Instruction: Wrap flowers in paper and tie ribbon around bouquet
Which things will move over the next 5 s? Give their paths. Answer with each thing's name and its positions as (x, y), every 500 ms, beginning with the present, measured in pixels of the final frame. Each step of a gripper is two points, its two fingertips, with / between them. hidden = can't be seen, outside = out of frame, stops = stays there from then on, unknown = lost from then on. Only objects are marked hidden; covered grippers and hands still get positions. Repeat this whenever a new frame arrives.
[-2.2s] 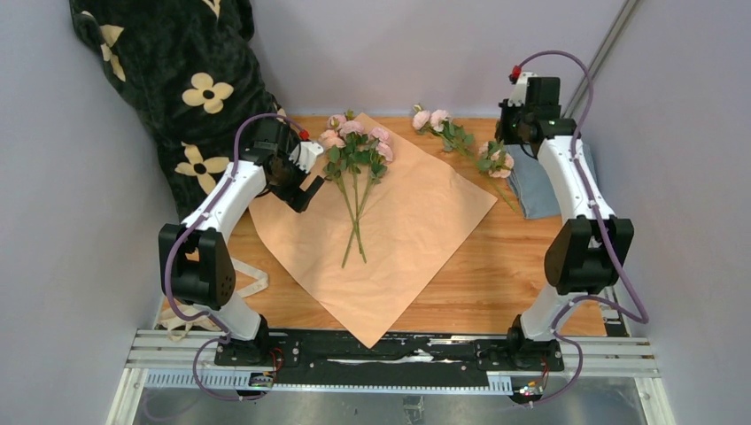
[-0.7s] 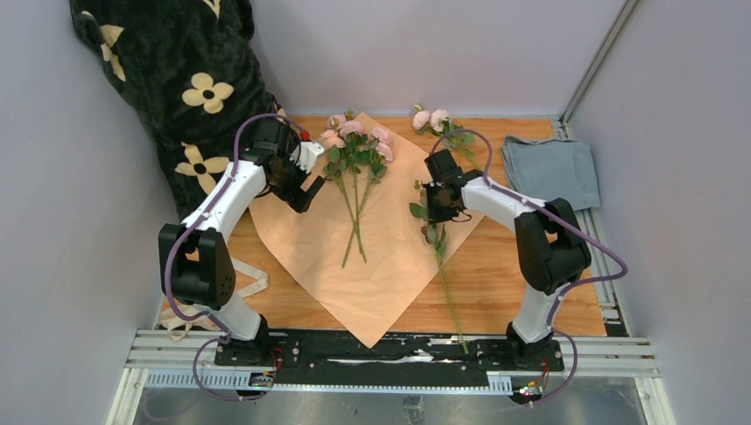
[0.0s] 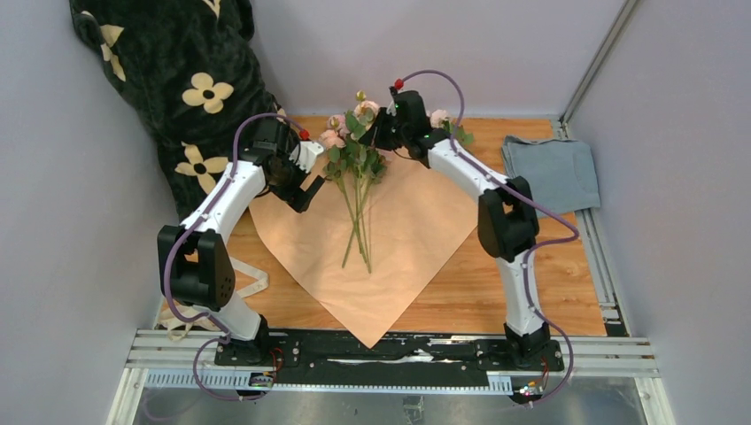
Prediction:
peach and green wrapping paper: (371, 224) (371, 224) (371, 224) (371, 224) (371, 224) (369, 224) (368, 224) (371, 224) (370, 224) (383, 225) (407, 224)
peach rose stem: (345, 174) (345, 174) (345, 174) (345, 174) (345, 174) (345, 174) (345, 174) (345, 174) (345, 174) (359, 174) (381, 173)
pink rose stem: (368, 180) (368, 180) (368, 180) (368, 180) (368, 180) (368, 180) (368, 180) (368, 180) (368, 180) (382, 180) (405, 179)
peach rose stem with bud: (365, 164) (358, 172) (358, 173) (358, 173) (358, 173) (358, 173) (358, 173) (358, 173) (358, 173) (372, 173) (395, 171)
pale pink two-bloom rose stem: (453, 141) (453, 141) (453, 141) (456, 137) (458, 119) (389, 147) (338, 168) (338, 168) (338, 168) (345, 167) (360, 166)
robot's left gripper: (283, 188)/(307, 208) (284, 188)/(307, 208) (283, 188)/(307, 208) (281, 188)/(305, 208) (277, 187)/(301, 207) (244, 185)/(272, 202) (233, 189)/(263, 205) (218, 194)/(251, 201) (242, 202)/(268, 203) (269, 200)/(269, 200) (305, 194)/(305, 194)
robot's right gripper: (362, 140)/(362, 140) (360, 137)/(381, 135) (474, 161)/(496, 156) (479, 167)/(479, 167) (474, 126)/(474, 126) (348, 175)/(348, 175) (342, 181)/(361, 182) (481, 184)/(509, 192) (477, 195)/(491, 206) (483, 199)/(483, 199) (527, 193)/(527, 193)

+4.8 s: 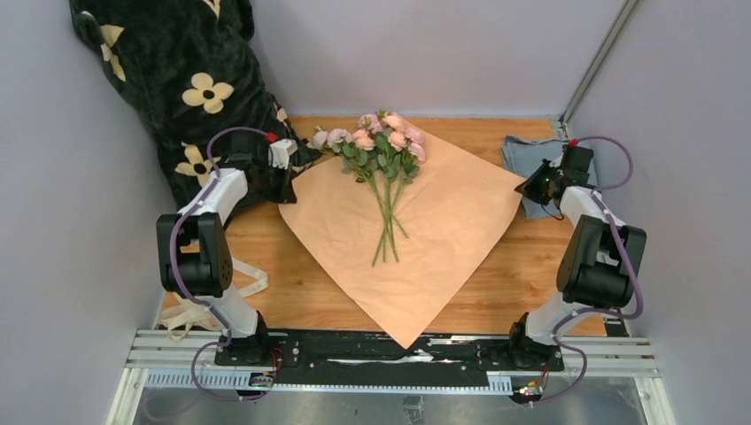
pale pink two-bloom rose stem: (356, 167) (367, 164) (367, 168) (367, 168) (367, 168) (382, 155) (386, 166) stops
robot's left gripper: (296, 200)/(296, 200) (309, 199)/(309, 199) (305, 211)/(305, 211) stops
robot's right gripper: (517, 189)/(517, 189) (526, 194)/(540, 203) (389, 178)/(398, 172) (377, 195)/(381, 192) (378, 191)/(378, 191) (386, 177)/(386, 177) (386, 200)/(402, 198) (401, 296)/(396, 269) (431, 341)/(414, 321) (424, 338)/(416, 328) (424, 337)/(416, 326)

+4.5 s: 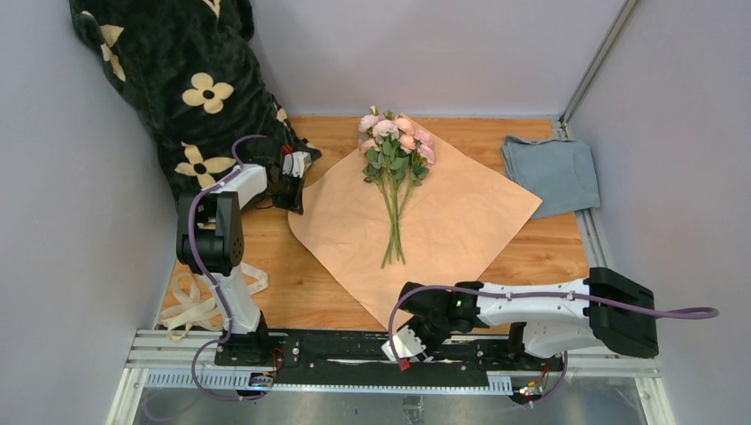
peach and green wrapping paper: (414, 225) (414, 225) (414, 225) (414, 225) (410, 225) (410, 225) (410, 225) (410, 224) (410, 220) (408, 211) (407, 206)
robot's left gripper: (303, 212)/(303, 212) (303, 211)/(303, 211) (303, 211)/(303, 211) (300, 208)/(303, 209) (282, 184)/(303, 194) (306, 212)/(323, 229) (309, 213)/(325, 230) (309, 214)/(325, 230) (321, 221)/(333, 239) (350, 239)/(355, 260) (366, 241)/(374, 266)
robot's right gripper: (424, 338)/(415, 327) (424, 337)/(416, 326) (411, 318)/(405, 308) (416, 336)/(402, 317) (411, 346)/(396, 329) (418, 349)/(402, 334) (415, 349)/(400, 334) (406, 335)/(398, 326) (400, 302)/(400, 302) (393, 259)/(393, 259) (396, 231)/(396, 231)

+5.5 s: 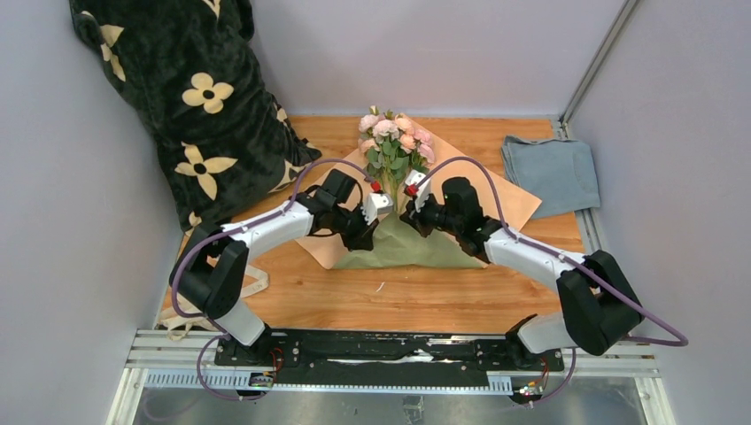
robot's left gripper: (373, 248)/(373, 249) (368, 248)/(368, 248) (363, 248)/(363, 248) (362, 247)/(362, 247) (361, 244)/(361, 244) (350, 226)/(358, 241) (360, 241)/(363, 248) (352, 251)/(354, 257) (352, 251)/(354, 256) (340, 250)/(342, 257) (307, 254)/(310, 262)
robot's right gripper: (400, 217)/(400, 216) (408, 218)/(415, 212) (426, 262)/(427, 262) (428, 250)/(443, 246) (405, 252)/(412, 245) (409, 240)/(409, 240) (411, 233)/(411, 233) (417, 231)/(421, 230) (409, 233)/(409, 233) (419, 256)/(419, 256) (435, 255)/(435, 255)

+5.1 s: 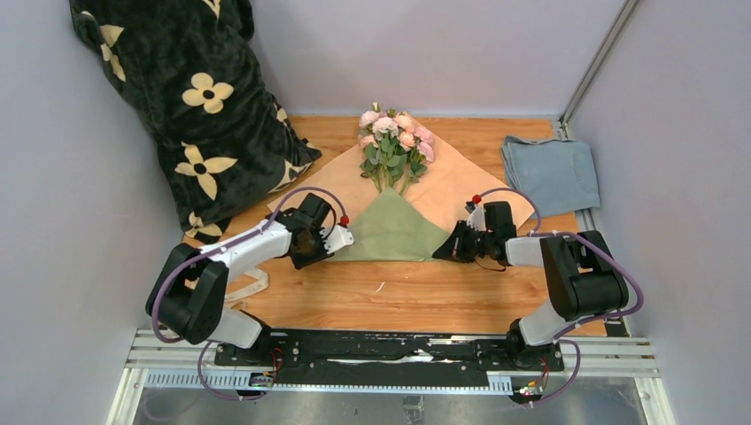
robot's left gripper: (303, 255)/(306, 263) (387, 258)/(387, 258) (393, 258)/(393, 258) (358, 258)/(358, 258) (330, 260)/(330, 260) (313, 248)/(313, 249) (354, 204)/(354, 204) (363, 209)/(363, 210) (386, 228)/(387, 230) (384, 235)/(385, 237) (385, 236)/(386, 238)
robot's right gripper: (435, 255)/(435, 255) (436, 255)/(436, 255) (436, 255)/(436, 255) (435, 255)/(435, 255) (435, 255)/(435, 255) (435, 255)/(435, 255) (435, 255)/(435, 255) (436, 255)/(436, 255) (449, 254)/(449, 254) (466, 244)/(484, 255) (460, 240)/(474, 256)

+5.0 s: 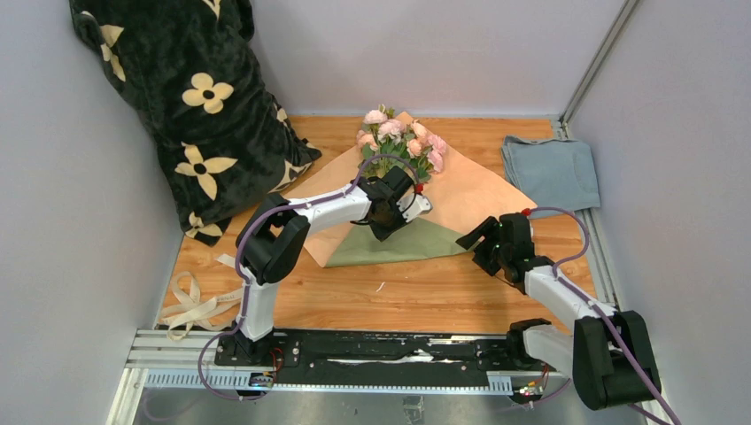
peach and green wrapping paper: (404, 198) (404, 198) (384, 197) (368, 196) (366, 196) (364, 196) (359, 195) stops
pink rose stem: (415, 181) (415, 181) (411, 177) (409, 174) (409, 175) (410, 176) (404, 176) (398, 175) stops
robot's left gripper: (385, 236)/(386, 238) (386, 236)/(387, 238) (386, 234)/(387, 236) (369, 212)/(380, 218) (360, 198)/(379, 202) (377, 205)/(377, 205) (345, 205)/(345, 205) (344, 212)/(344, 212) stops
robot's right gripper: (460, 241)/(475, 257) (472, 248)/(472, 248) (433, 218)/(433, 218) (392, 230)/(392, 230) (389, 240)/(389, 240) (389, 239)/(389, 239) (383, 248)/(391, 237) (379, 224)/(380, 223) (430, 219)/(430, 219) (378, 241)/(378, 241) (406, 255)/(406, 255)

